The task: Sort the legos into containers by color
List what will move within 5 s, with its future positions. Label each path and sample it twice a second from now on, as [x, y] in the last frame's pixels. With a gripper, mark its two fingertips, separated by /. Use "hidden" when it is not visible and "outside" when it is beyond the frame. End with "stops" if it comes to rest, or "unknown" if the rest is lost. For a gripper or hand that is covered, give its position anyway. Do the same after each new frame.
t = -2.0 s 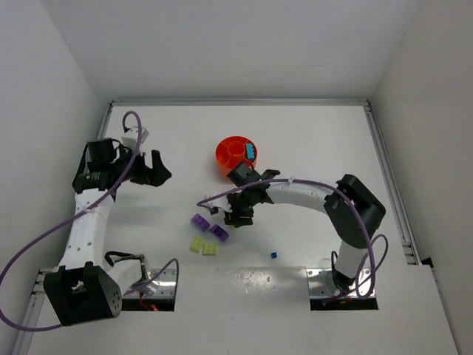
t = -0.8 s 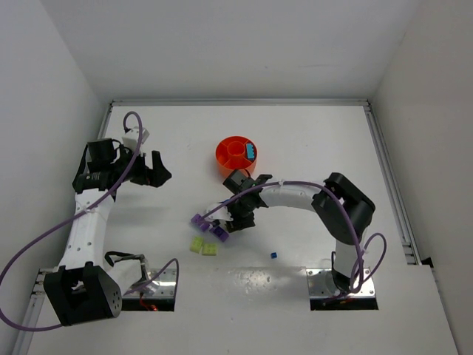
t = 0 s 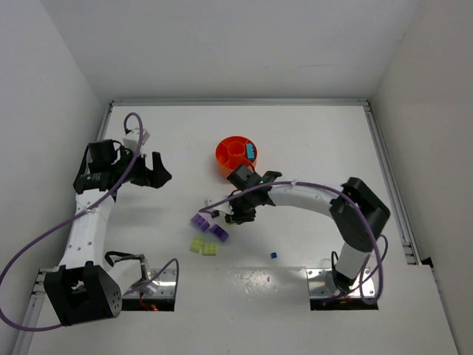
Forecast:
lime green brick: [231, 219] hidden hidden hidden hidden [238, 169] [238, 169] [238, 169] [238, 169] hidden hidden
robot's left gripper: [150, 170]/[171, 175] [150, 170]/[171, 175] [149, 170]/[171, 175] [149, 170]/[171, 175] [148, 169]/[169, 174] [145, 169]/[167, 173] [143, 167]/[165, 170] stops
robot's right gripper: [238, 221]/[236, 214] [248, 185]/[249, 177] [244, 168]/[247, 161] [245, 164]/[248, 156] [239, 166]/[244, 153] [233, 248]/[231, 235] [219, 260]/[218, 246] [210, 256]/[210, 241] [209, 256]/[209, 245] [214, 247]/[214, 238] [234, 170]/[238, 162]

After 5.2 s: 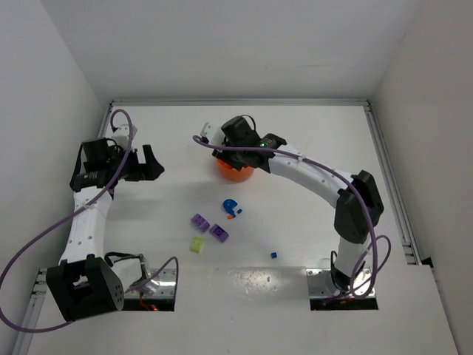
robot's left gripper: [141, 167]/[163, 168] [140, 166]/[162, 166] [139, 165]/[162, 166] [139, 165]/[162, 166] [143, 166]/[162, 168] [138, 170]/[152, 167] [137, 170]/[152, 167] [137, 170]/[152, 167] [135, 169]/[151, 167] [132, 169]/[149, 165] [130, 169]/[148, 165]
robot's right gripper: [232, 160]/[236, 153] [236, 159]/[240, 152] [238, 161]/[241, 154] [233, 164]/[238, 153] [224, 239]/[217, 227] [212, 246]/[197, 233] [208, 251]/[192, 240] [202, 248]/[193, 243] [218, 240]/[213, 233] [242, 181]/[245, 174] [240, 166]/[245, 159]

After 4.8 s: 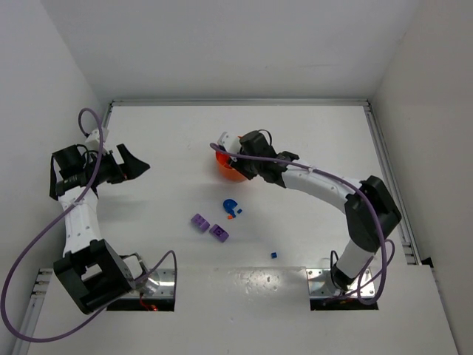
robot's left gripper: [131, 169]/[148, 165] [130, 169]/[148, 165] [130, 169]/[148, 165] [130, 168]/[148, 165] [151, 169]/[170, 175] [158, 169]/[177, 177] [173, 174]/[188, 185] [180, 181]/[191, 191] [164, 173]/[179, 179] [152, 169]/[170, 174] [151, 169]/[170, 174]
robot's right gripper: [241, 168]/[245, 161] [239, 159]/[242, 152] [239, 161]/[242, 153] [239, 164]/[246, 150] [273, 158]/[283, 148] [275, 175]/[286, 169] [268, 172]/[278, 166] [269, 194]/[272, 189] [243, 222]/[242, 215] [232, 225]/[229, 218] [226, 223]/[224, 216]

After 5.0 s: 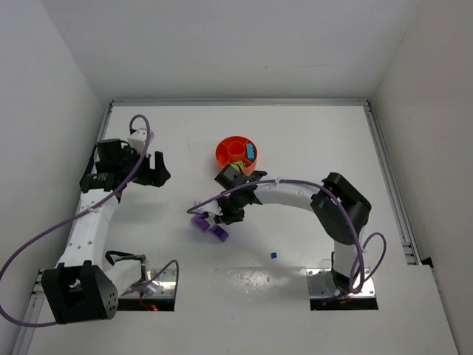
robot's right gripper: [227, 223]/[225, 217] [226, 223]/[224, 217] [228, 222]/[226, 217] [229, 219]/[227, 213] [230, 215]/[230, 214] [231, 218]/[231, 217] [216, 175]/[216, 174] [235, 141]/[235, 139] [238, 143]/[239, 142] [237, 149]/[240, 143] [234, 143]/[238, 137]

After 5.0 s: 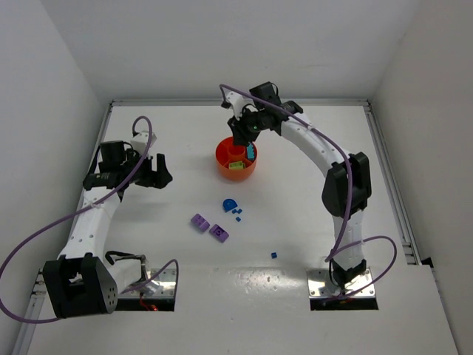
purple brick: [200, 223] [200, 223] [200, 223] [200, 223] [200, 223] hidden hidden [215, 147] [211, 148] [211, 150] [216, 151]
robot's left gripper: [153, 173]/[172, 177] [153, 173]/[172, 177] [157, 174]/[174, 181] [189, 189]/[189, 212] [207, 210]/[197, 230] [207, 218]/[197, 234] [204, 221]/[200, 228] [212, 139]/[217, 145] [207, 140]/[214, 141] [209, 148]/[216, 147] [214, 148]/[221, 146]
robot's right gripper: [234, 143]/[238, 137] [237, 141]/[239, 139] [237, 144]/[241, 139] [279, 170]/[290, 161] [292, 170]/[305, 161] stops

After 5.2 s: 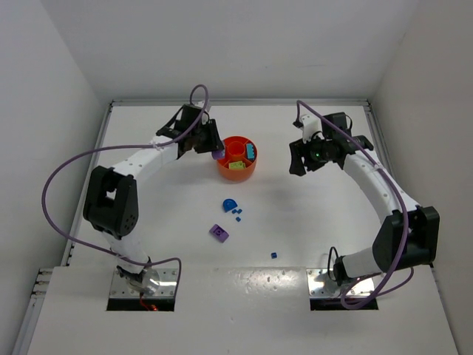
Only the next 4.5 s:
purple brick: [219, 233] [219, 233] [219, 233] [219, 233] hidden hidden hidden hidden [212, 140] [214, 142]
robot's left gripper: [216, 148]/[223, 147] [217, 147]/[225, 146] [213, 146]/[228, 144] [211, 171]/[219, 195] [224, 224]/[217, 249] [227, 227]/[219, 246] [223, 235]/[218, 243] [233, 156]/[237, 165] [206, 132]/[213, 132] [214, 135]/[219, 133]

